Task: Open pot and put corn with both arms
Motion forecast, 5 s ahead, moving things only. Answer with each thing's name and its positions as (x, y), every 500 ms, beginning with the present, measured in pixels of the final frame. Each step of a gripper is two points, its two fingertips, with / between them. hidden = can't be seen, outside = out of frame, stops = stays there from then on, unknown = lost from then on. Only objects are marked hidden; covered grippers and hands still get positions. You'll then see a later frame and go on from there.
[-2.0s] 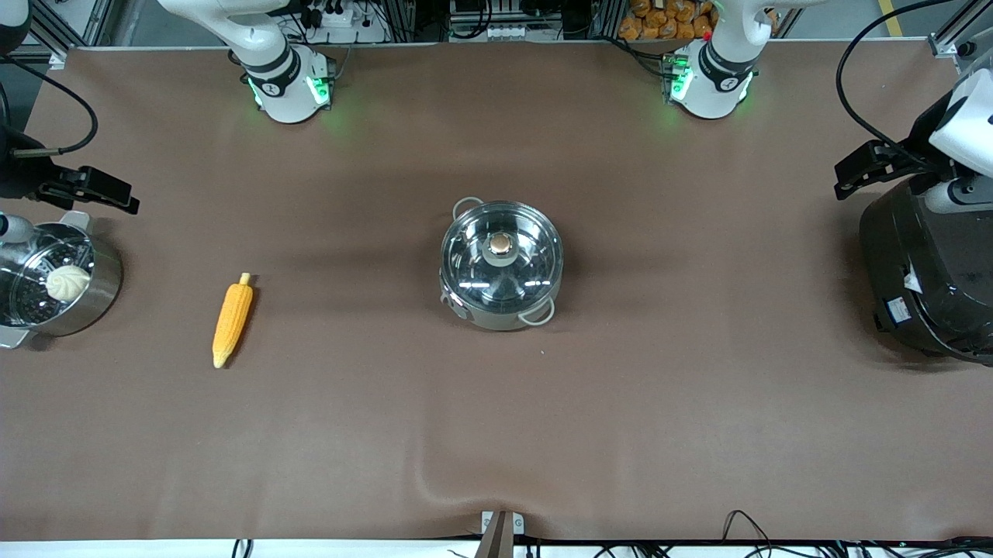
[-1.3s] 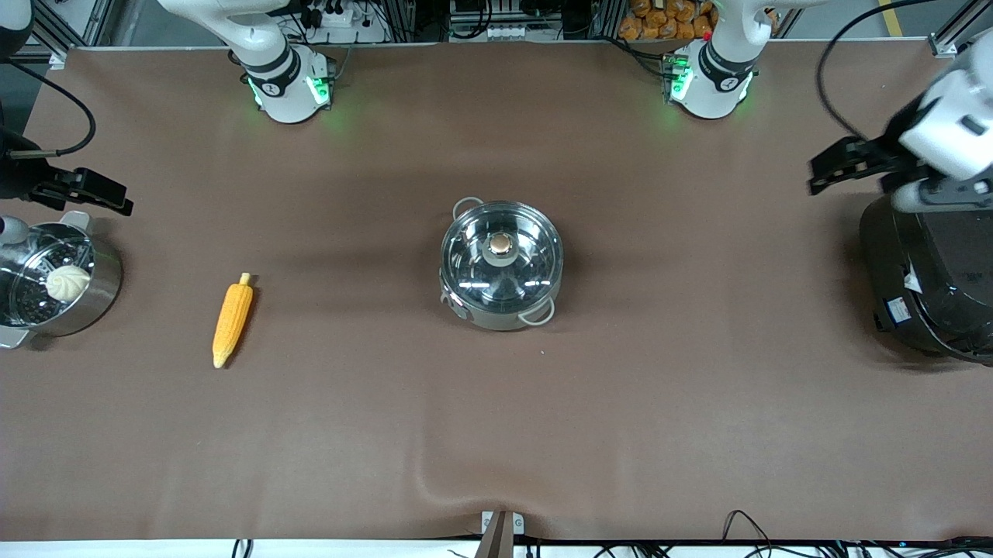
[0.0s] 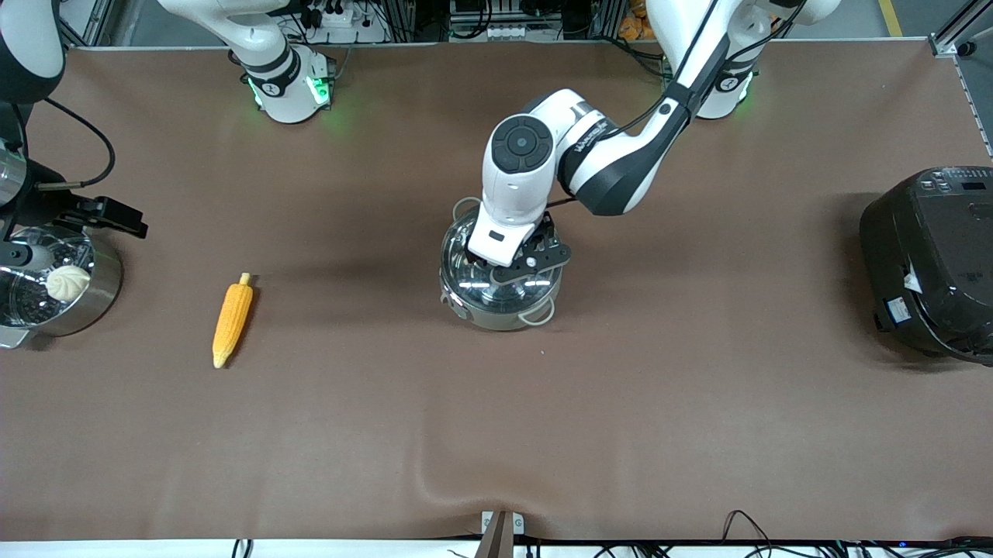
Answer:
yellow corn cob: (233, 321) (233, 321) (233, 321) (233, 321) (233, 321) (233, 321) (236, 321) (251, 322) (315, 297) (385, 284) (455, 270)
glass pot lid with knob: (501, 254) (501, 254) (501, 254) (501, 254) (509, 254) (571, 256) (682, 297) (728, 317) (719, 313) (724, 313) (729, 313)
robot's left gripper: (484, 261)/(529, 246) (479, 257)/(522, 243) (480, 255)/(517, 243) (488, 253)/(511, 246) (490, 250)/(513, 243) (550, 247)/(576, 237) (676, 293)/(705, 286) (722, 314)/(749, 312) (714, 308)/(737, 307) (722, 309)/(744, 307) (728, 311)/(754, 309)
robot's right gripper: (84, 226)/(142, 232) (109, 253)/(163, 258) (173, 297)/(218, 302) (204, 309)/(244, 313) (207, 312)/(246, 317) (211, 310)/(249, 315) (227, 315)/(245, 317) (243, 316)/(260, 318) (311, 287)/(330, 292) (407, 251)/(425, 258) (477, 242)/(493, 250)

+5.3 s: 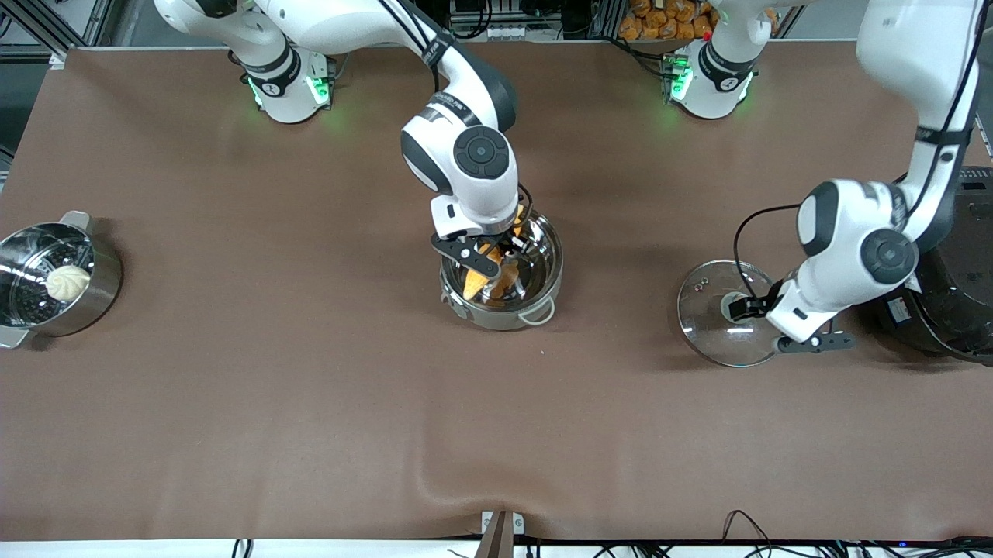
robot's left gripper: (737, 317)/(778, 314) (758, 299)/(812, 298) (767, 281)/(826, 281) (782, 265)/(844, 264) (771, 257)/(833, 258) (774, 254)/(837, 254) (791, 234)/(857, 233) (810, 213)/(877, 209) (822, 210)/(890, 205) (829, 209)/(897, 204) (835, 202)/(905, 199)
robot's right gripper: (487, 244)/(502, 253) (492, 248)/(507, 256) (477, 245)/(515, 265) (457, 256)/(495, 282) (261, 234)/(313, 252) (80, 227)/(137, 233) (42, 226)/(102, 231) (36, 221)/(96, 225) (59, 222)/(119, 226) (70, 208)/(129, 213) (75, 188)/(133, 192)

